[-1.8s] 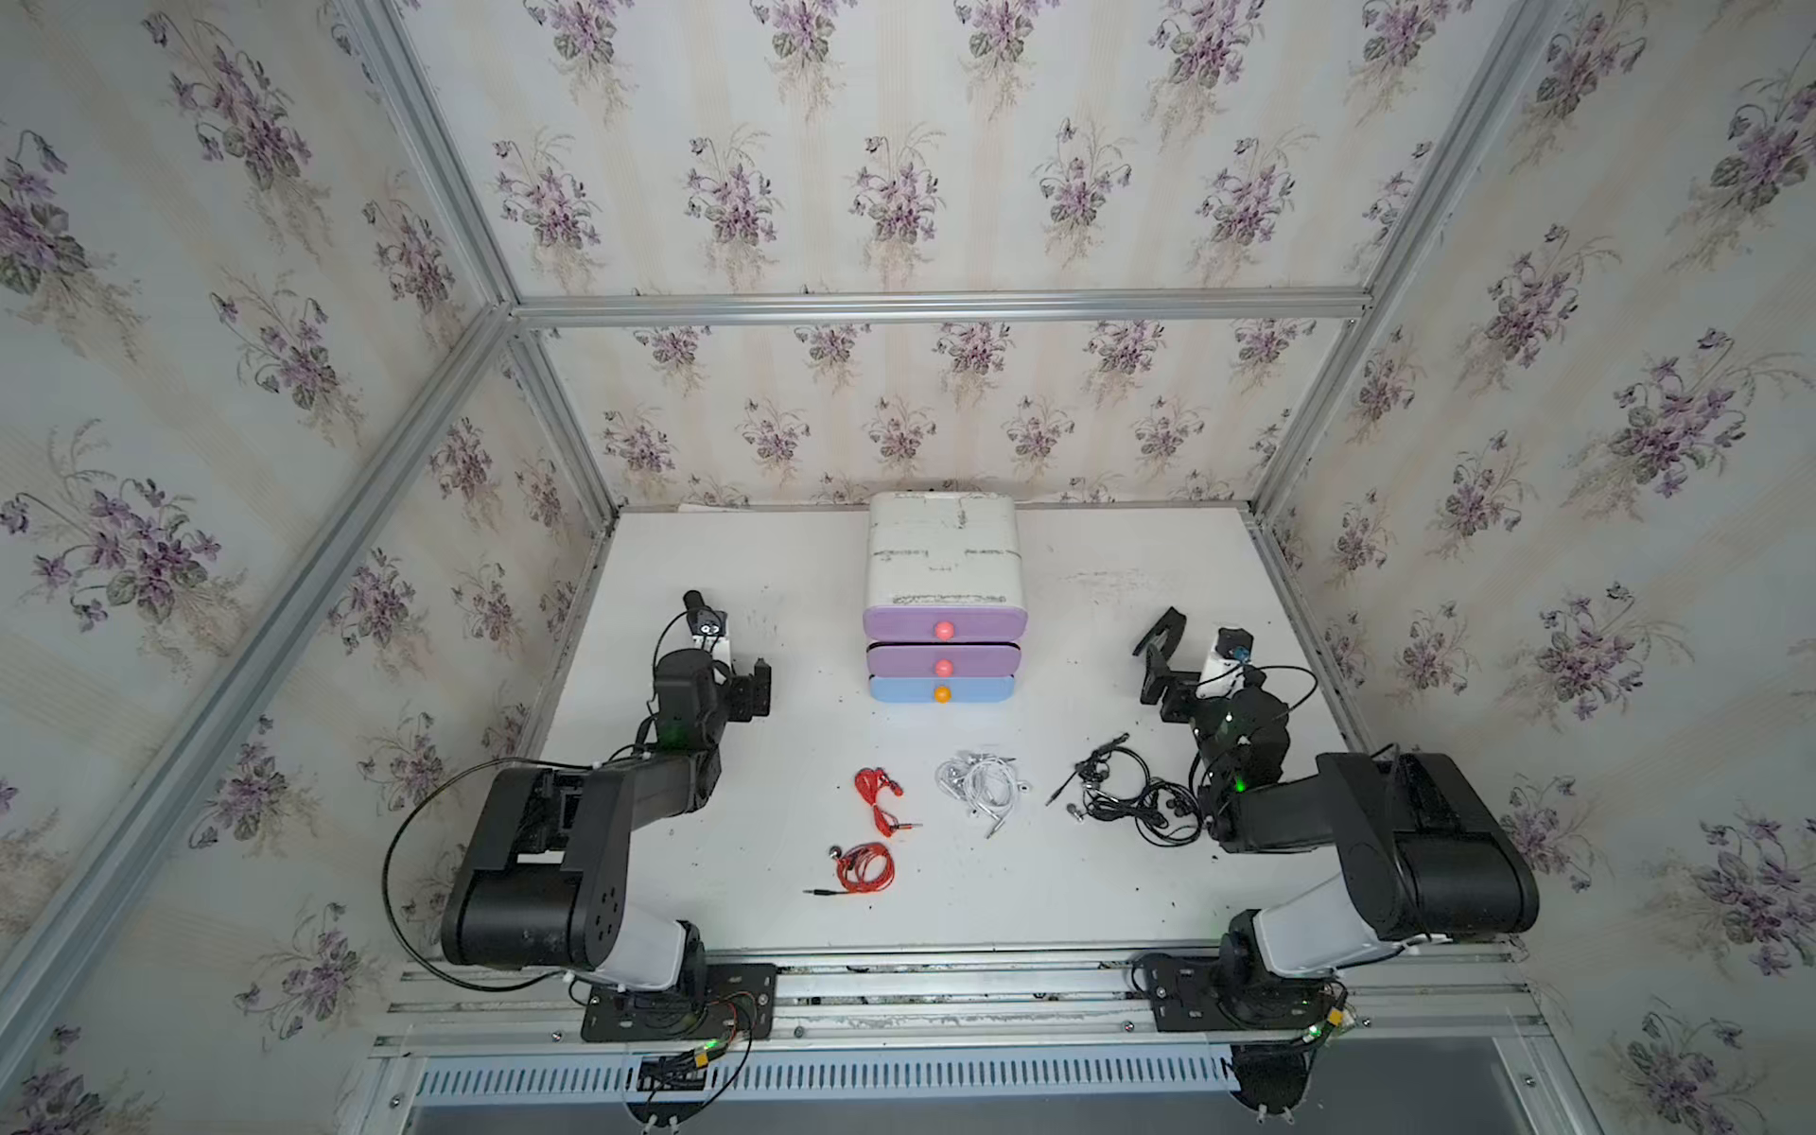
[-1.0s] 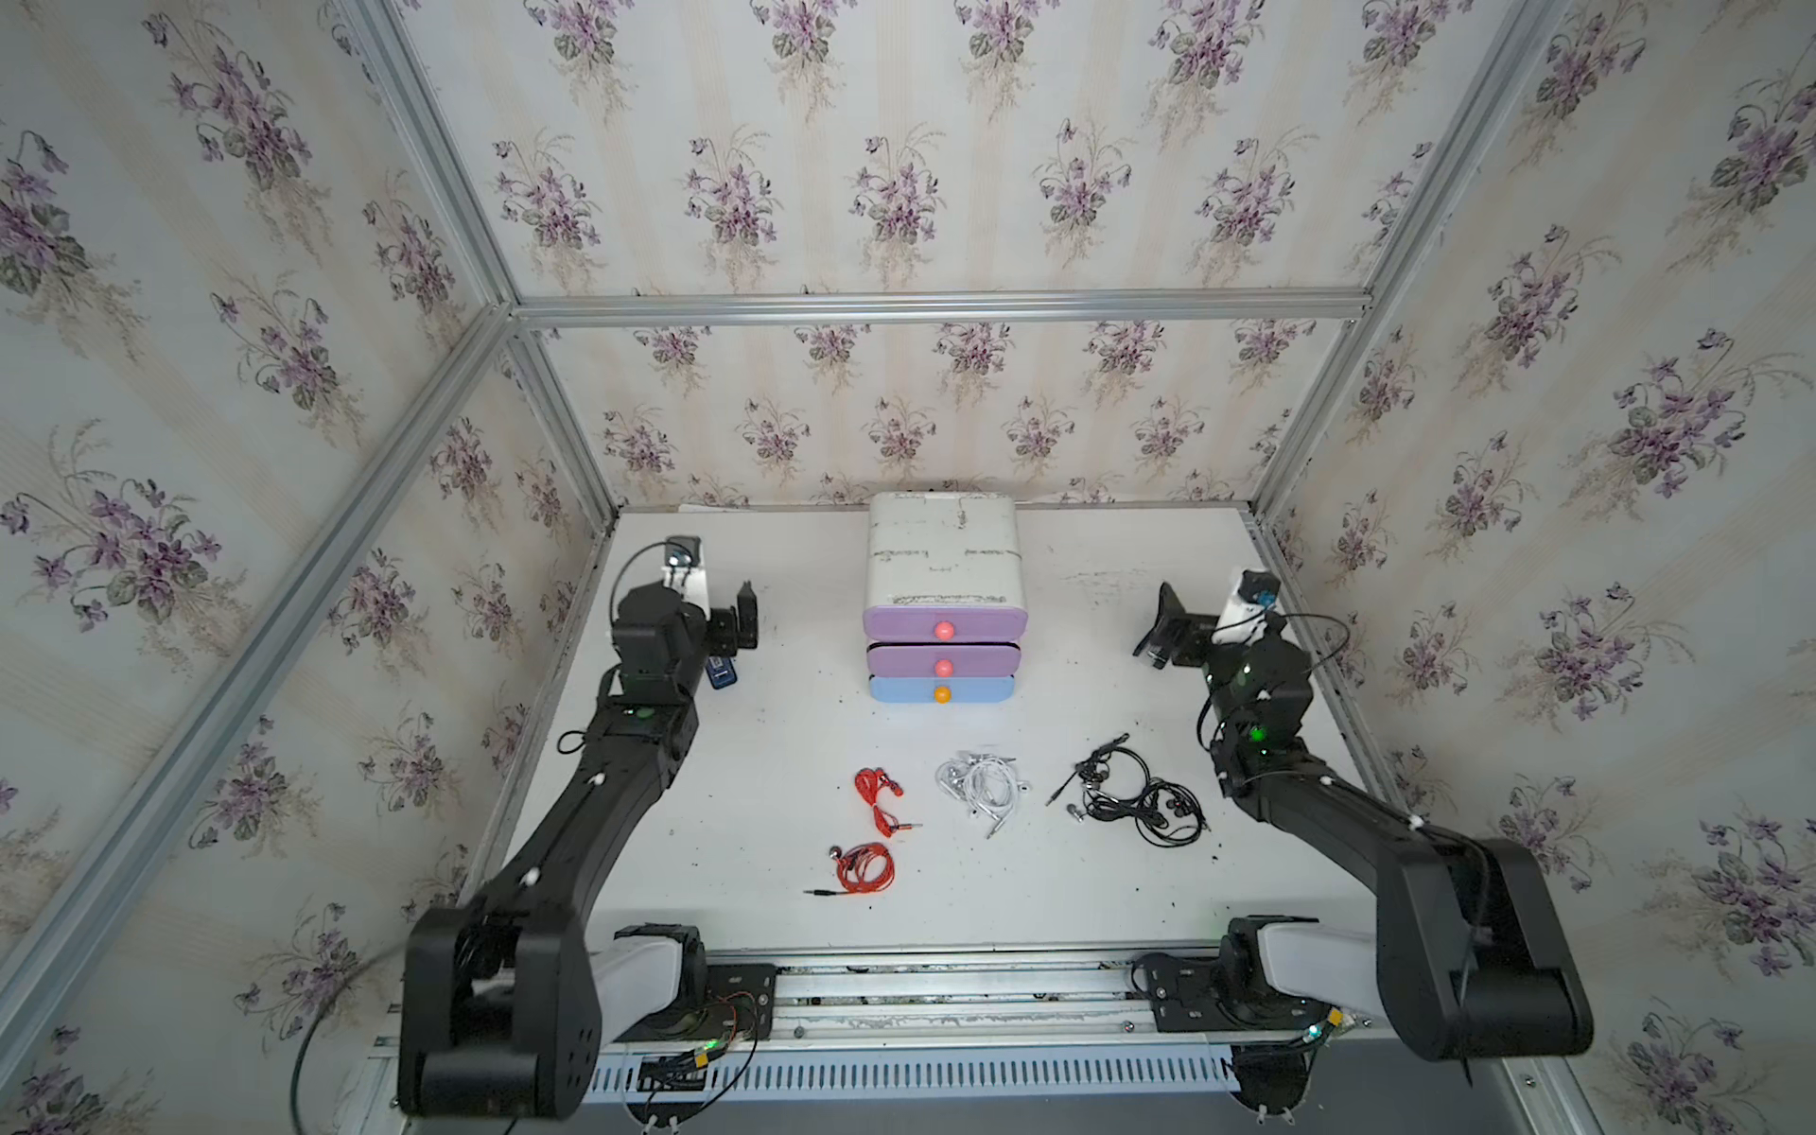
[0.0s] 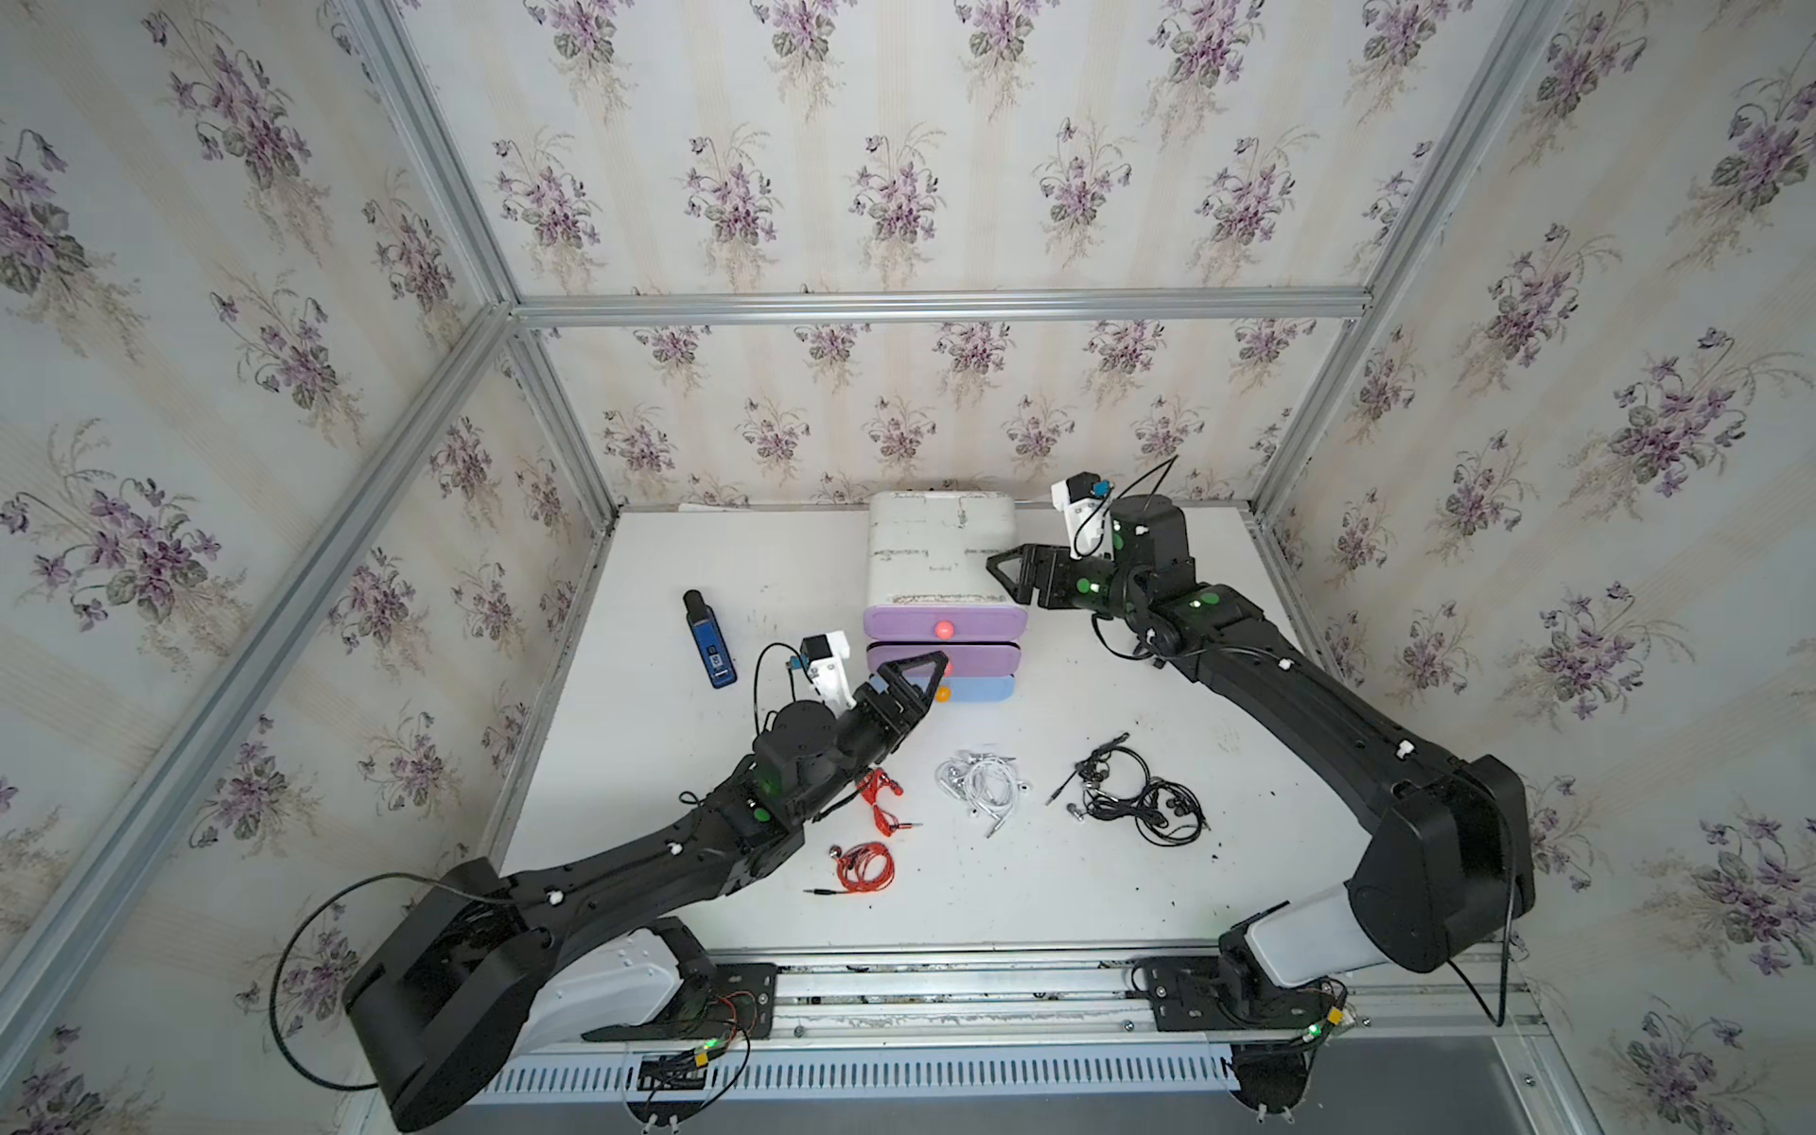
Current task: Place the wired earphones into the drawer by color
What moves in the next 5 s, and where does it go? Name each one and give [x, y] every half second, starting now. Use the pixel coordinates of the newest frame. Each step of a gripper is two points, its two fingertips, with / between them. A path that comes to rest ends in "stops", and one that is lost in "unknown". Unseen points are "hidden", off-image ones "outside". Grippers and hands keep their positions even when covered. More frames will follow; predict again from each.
robot's left gripper: [921, 692]/[944, 661] [945, 658]/[961, 636] [943, 652]/[962, 632] [944, 637]/[957, 624] [946, 640]/[954, 634] [943, 692]/[950, 687] [938, 666]/[958, 650] [934, 642]/[952, 629] [941, 639]/[953, 631] [944, 652]/[948, 649] [927, 652]/[947, 638]

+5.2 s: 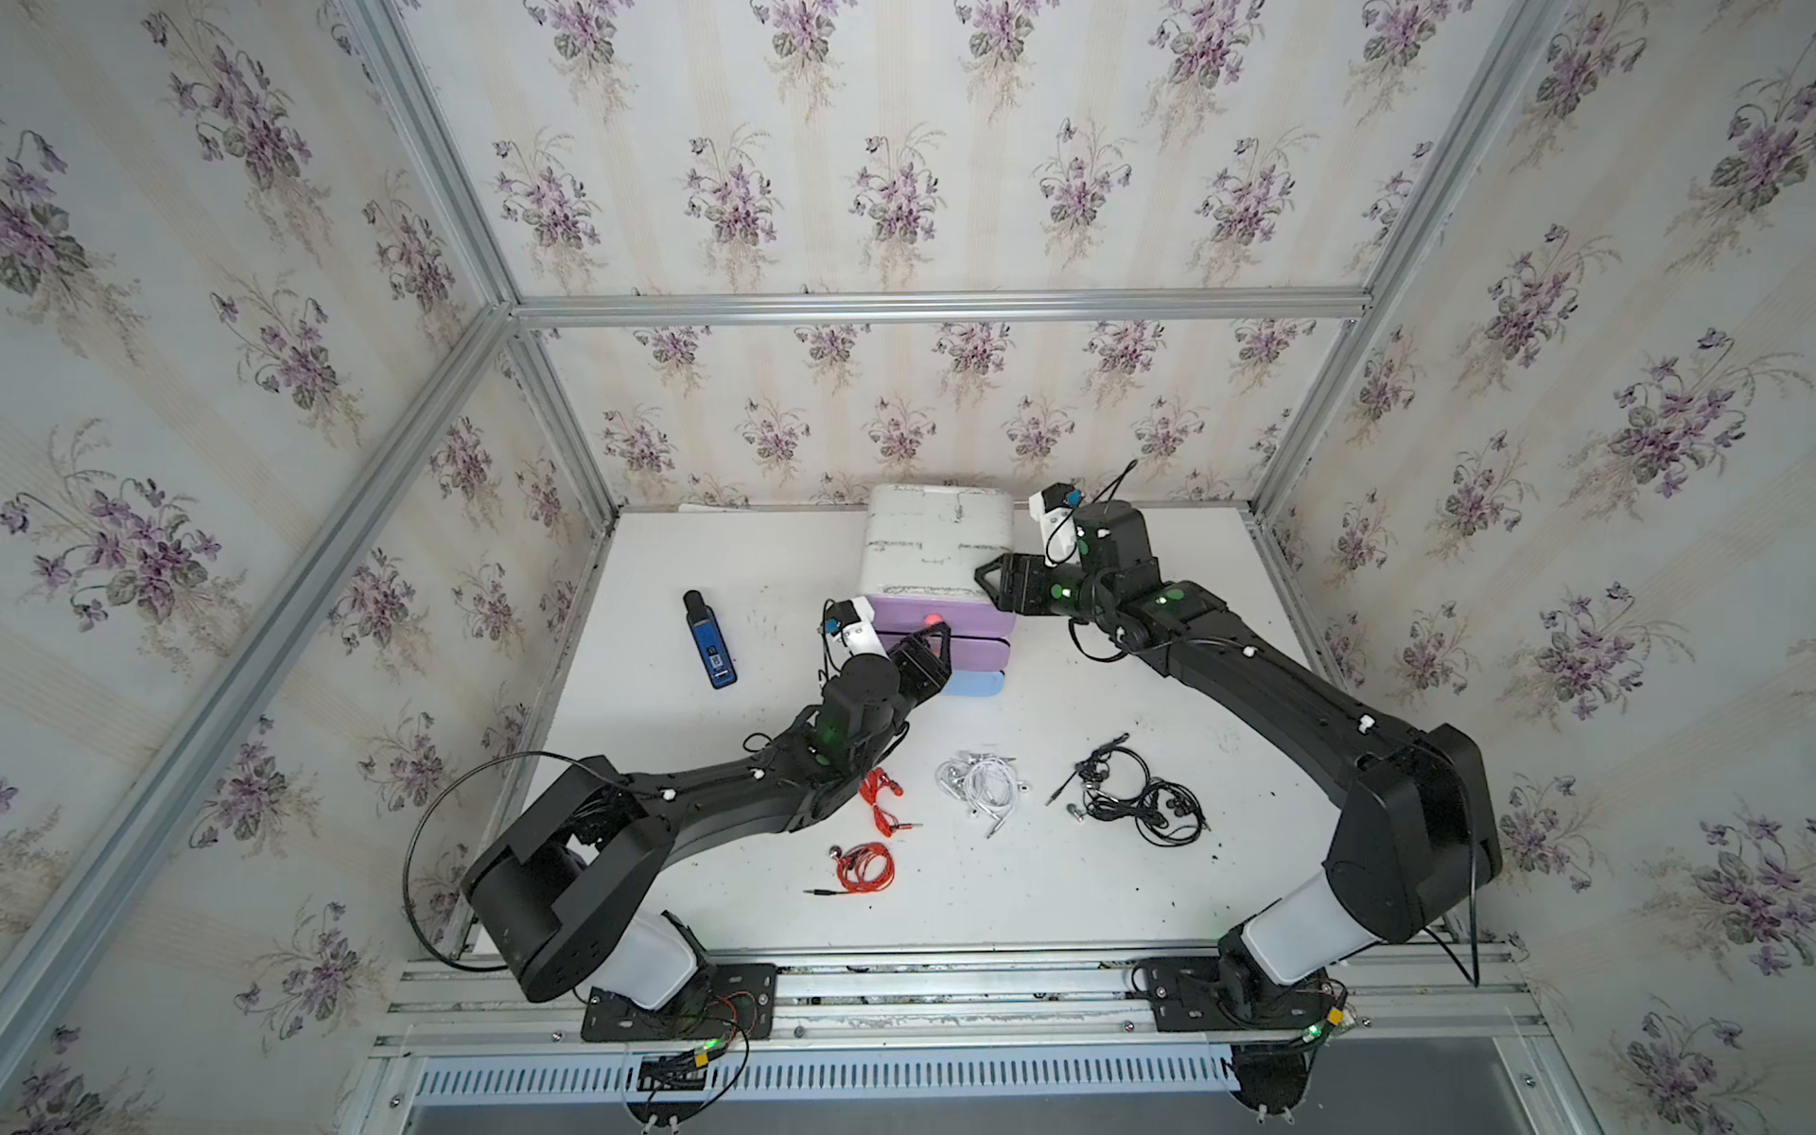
purple drawer with pink knob: [936, 593] [936, 592] [936, 591] [936, 603] [934, 637] [931, 653] stops
robot's left gripper: [926, 642]/[946, 627] [925, 623]/[940, 612] [930, 618]/[941, 611] [927, 636]/[938, 629] [928, 683]/[939, 676] [920, 709]/[931, 703] [914, 723]/[951, 704] [820, 742]/[870, 719] [825, 749]/[898, 743] stops
robot's right gripper: [977, 574]/[1017, 576] [977, 576]/[1017, 578] [977, 578]/[1017, 580] [977, 578]/[1017, 580] [977, 576]/[1017, 578] [975, 576]/[1015, 579] [973, 576]/[1016, 579] [1089, 558]/[1156, 577] [1114, 747]/[1170, 766] [1118, 758]/[1162, 771] [1124, 758]/[1148, 763]

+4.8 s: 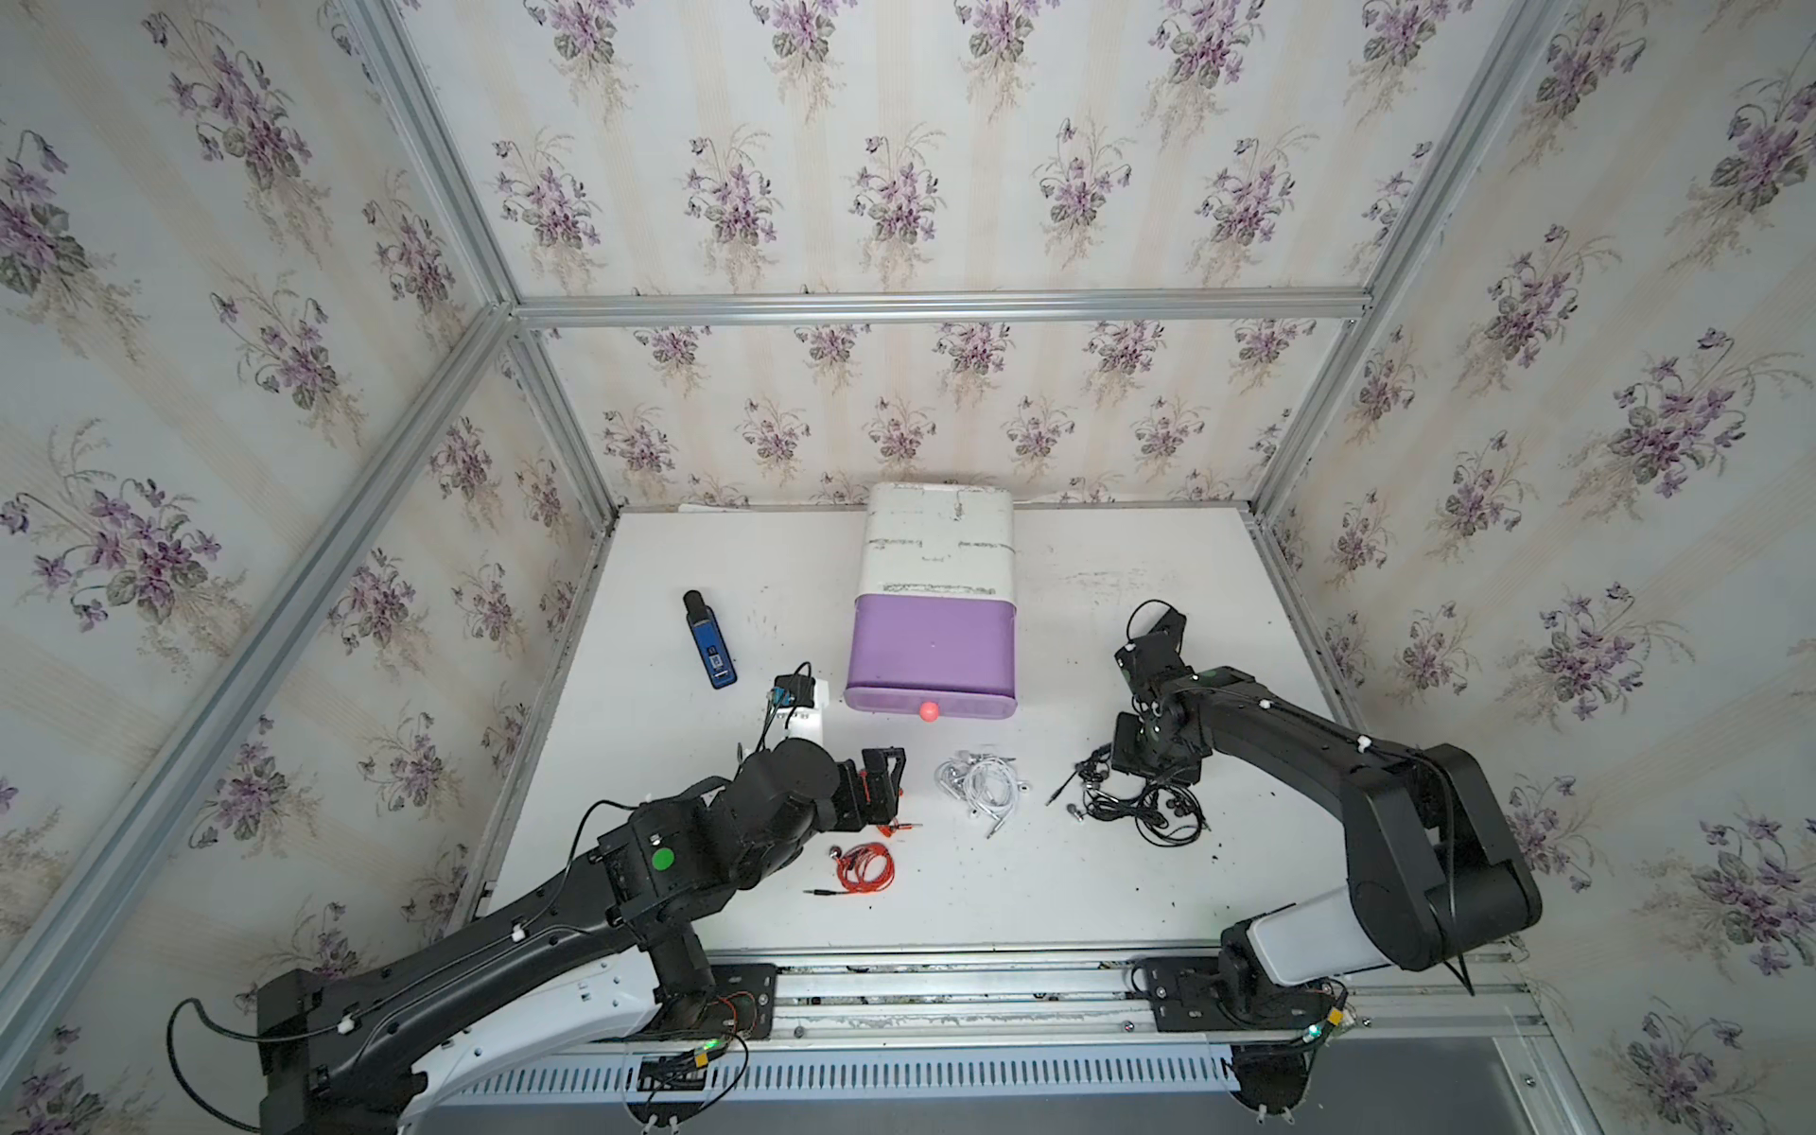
looped black earphones with protruding plug: [1107, 769] [1104, 769] [1093, 741] [1102, 679] [1091, 626] [999, 613] [935, 628] [943, 634] stops
robot's left gripper: [830, 757]/[903, 755] [826, 759]/[899, 757] [820, 758]/[893, 755] [815, 758]/[888, 754] [797, 753]/[872, 750] [755, 741]/[833, 737] stops
robot's right gripper: [1122, 763]/[1157, 772] [1128, 758]/[1138, 760] [1127, 734]/[1129, 734] [1134, 682]/[1137, 682] [1142, 611]/[1144, 612] [1013, 610]/[1014, 610] [966, 624]/[967, 625] [969, 634]/[971, 635] [990, 653]/[992, 655] [974, 635]/[975, 636] [965, 622]/[979, 638]

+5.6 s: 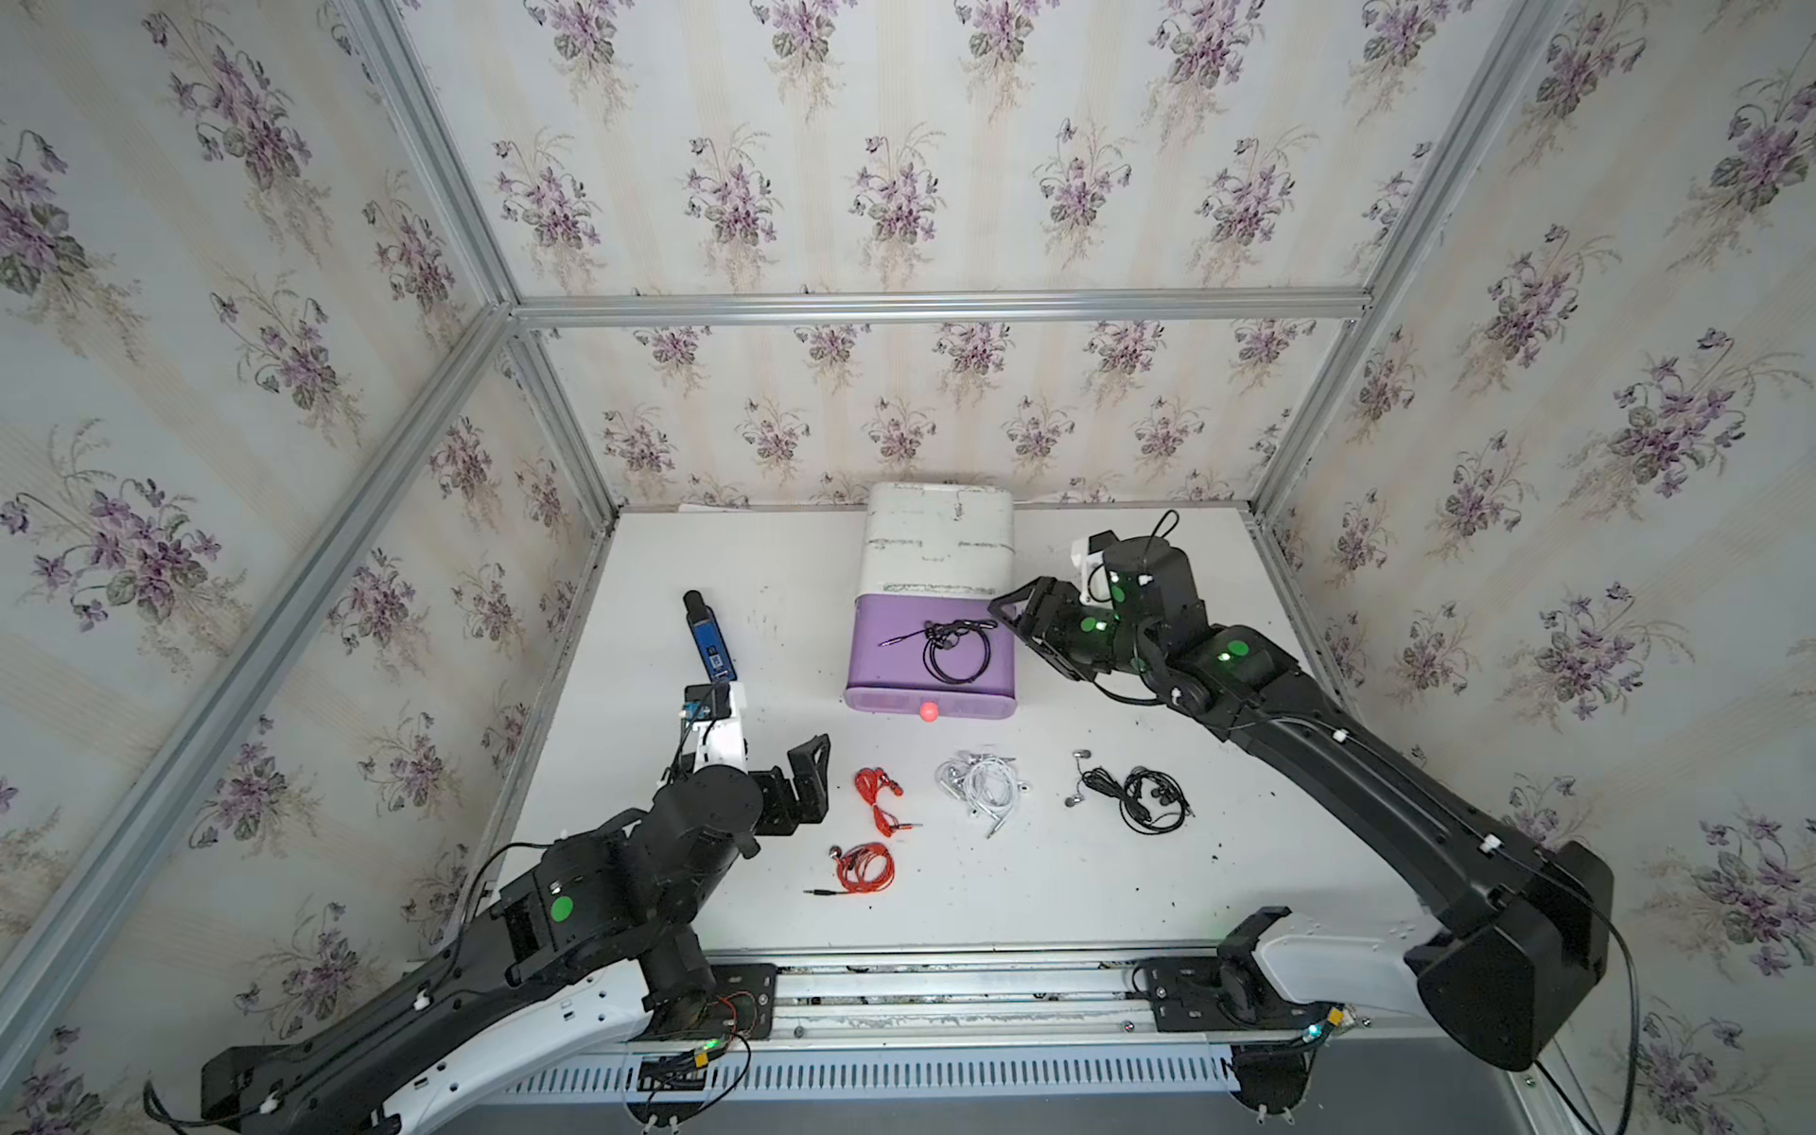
small bundled black earphones: [1101, 780] [1101, 780] [1101, 780] [1101, 780] [1101, 780] [1101, 780] [1101, 781] [1100, 780] [1095, 766] [1080, 728] [1048, 653]
robot's left gripper: [750, 744]/[829, 740] [837, 745]/[908, 765] [855, 757]/[924, 779] [861, 759]/[930, 779] [869, 754]/[938, 773] [870, 754]/[938, 774] [869, 755]/[938, 774] [867, 754]/[935, 772] [860, 755]/[929, 773] [854, 757]/[923, 775] [810, 758]/[881, 773]
robot's right gripper: [991, 606]/[1020, 632] [1149, 712]/[1188, 739] [1157, 777]/[1197, 802] [1156, 777]/[1195, 798] [1133, 724]/[1180, 730] [1089, 776]/[1128, 773] [1089, 788]/[1122, 785] [1098, 796]/[1121, 793] [1096, 783]/[1105, 782] [1095, 744]/[1099, 744] [1075, 640]/[1079, 640]

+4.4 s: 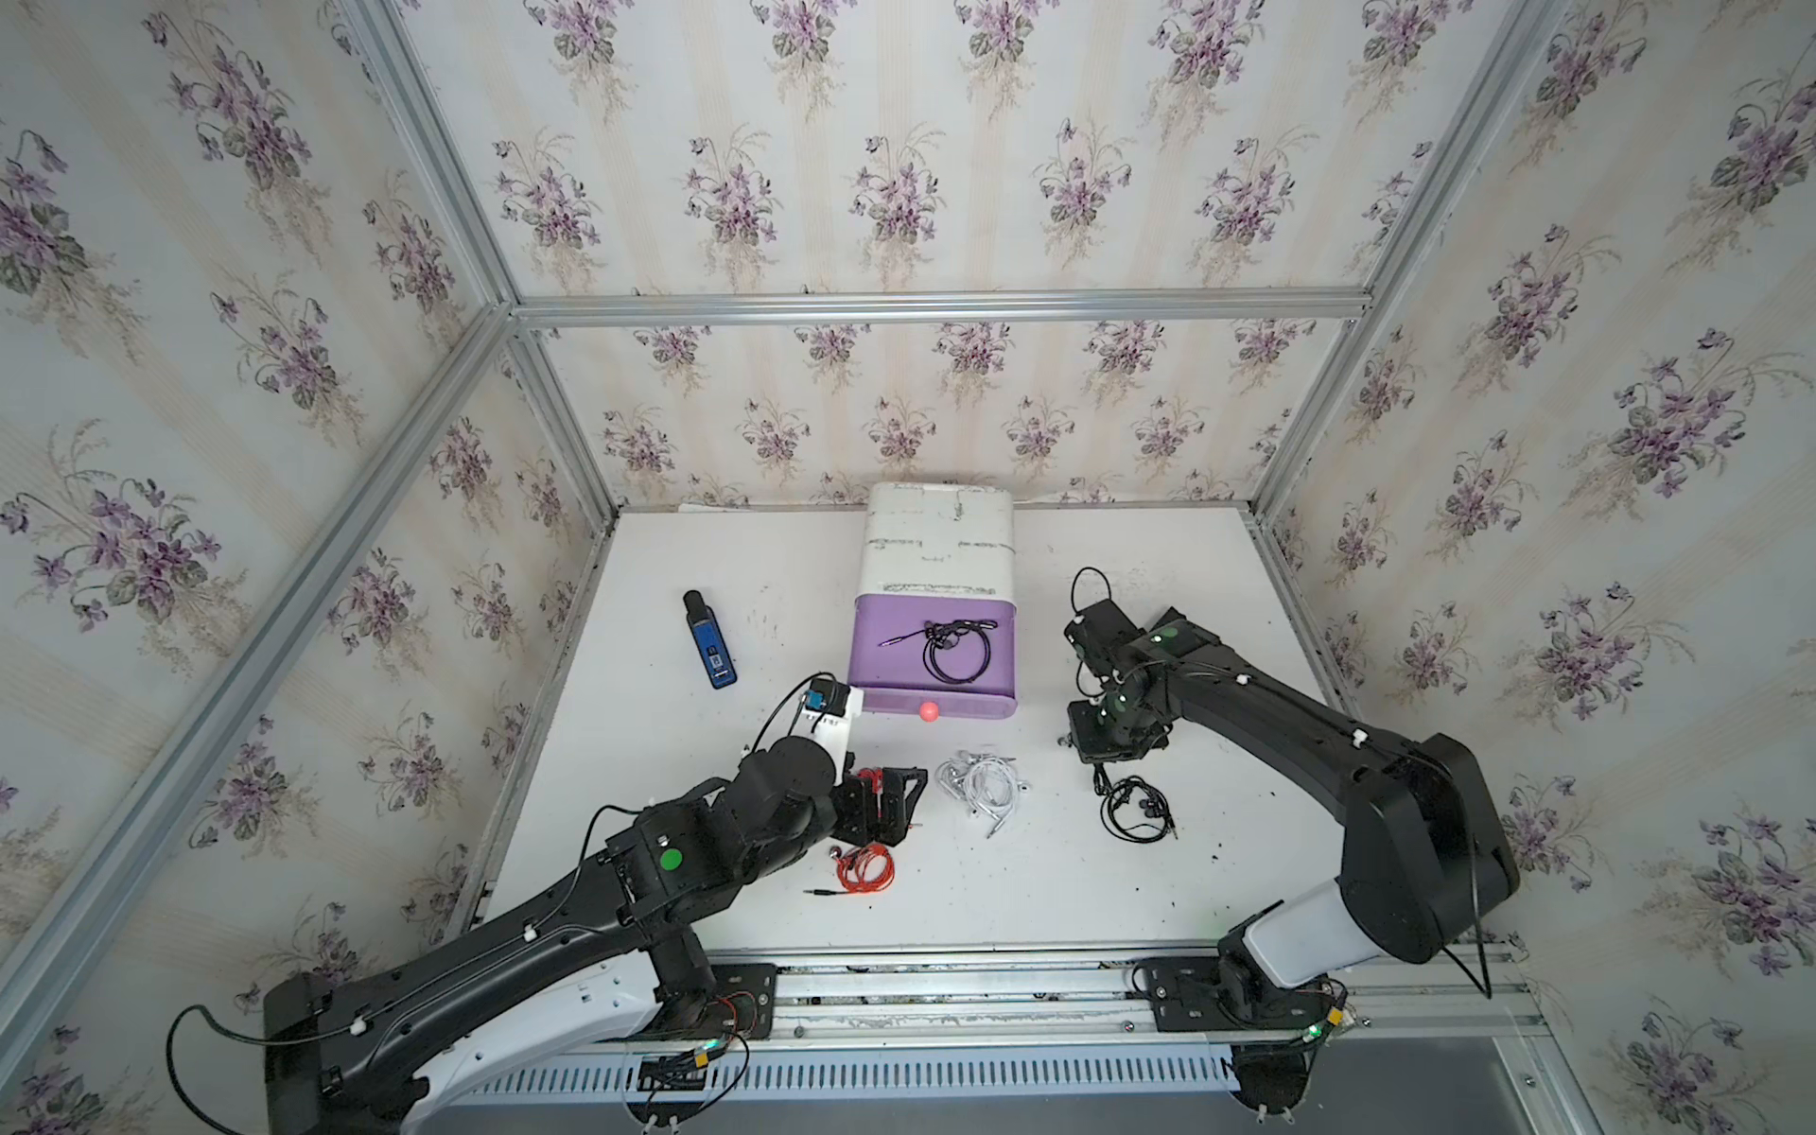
small bundled black earphones: [1087, 743] [1054, 668] [975, 635] [914, 636] [900, 646] stops
robot's left gripper: [856, 758]/[925, 776] [816, 756]/[887, 773] [834, 724]/[901, 739] [826, 712]/[892, 726] [819, 714]/[885, 727] [826, 724]/[891, 736] [828, 731]/[893, 745] stops
robot's right gripper: [1094, 755]/[1099, 754] [1090, 660]/[1093, 661] [967, 635]/[970, 635] [904, 621]/[907, 621] [905, 647]/[909, 647] [900, 650]/[915, 649] [979, 627]/[1007, 627] [1127, 747]/[1165, 764] [1143, 801]/[1184, 817] stops

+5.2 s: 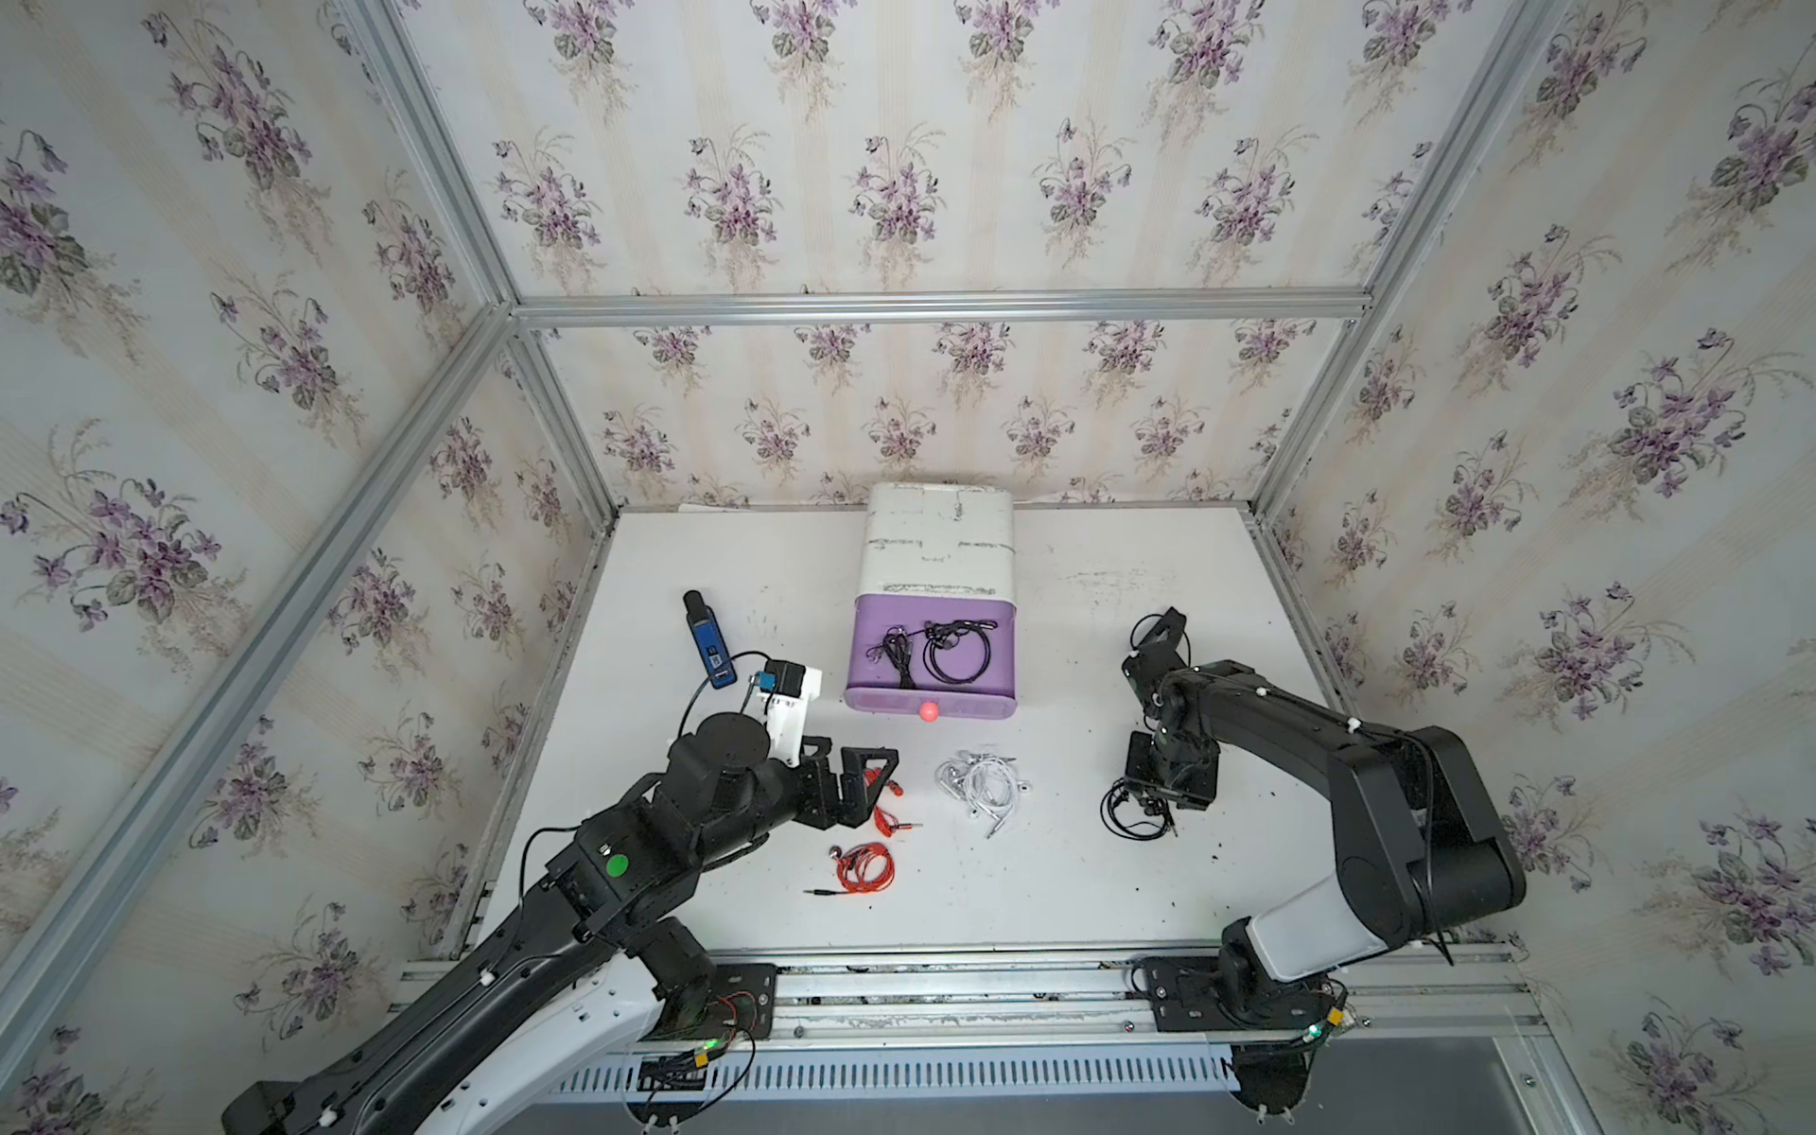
round coiled black earphones: [1138, 806] [1131, 803] [1121, 797] [1111, 778] [1104, 748] [1098, 715] [1073, 724] [1070, 724] [1064, 724] [1056, 709] [981, 673]
robot's left gripper: [833, 744]/[896, 756] [830, 743]/[893, 755] [829, 745]/[893, 757] [834, 742]/[898, 754] [862, 735]/[922, 749] [966, 704]/[1018, 720] [1017, 709]/[1072, 728] [1020, 718]/[1064, 731] [1038, 721]/[1047, 723] [1044, 715]/[1046, 716] [995, 682]/[997, 682]
robot's right gripper: [1140, 794]/[1178, 804] [1141, 799]/[1162, 803] [1142, 800]/[1148, 802] [1138, 785]/[1142, 785] [1142, 734]/[1145, 734] [1130, 711]/[1133, 711] [1103, 716]/[1105, 716] [1096, 717]/[1098, 717] [1091, 720]/[1093, 720] [1072, 709]/[1088, 710] [1061, 666]/[1100, 666]

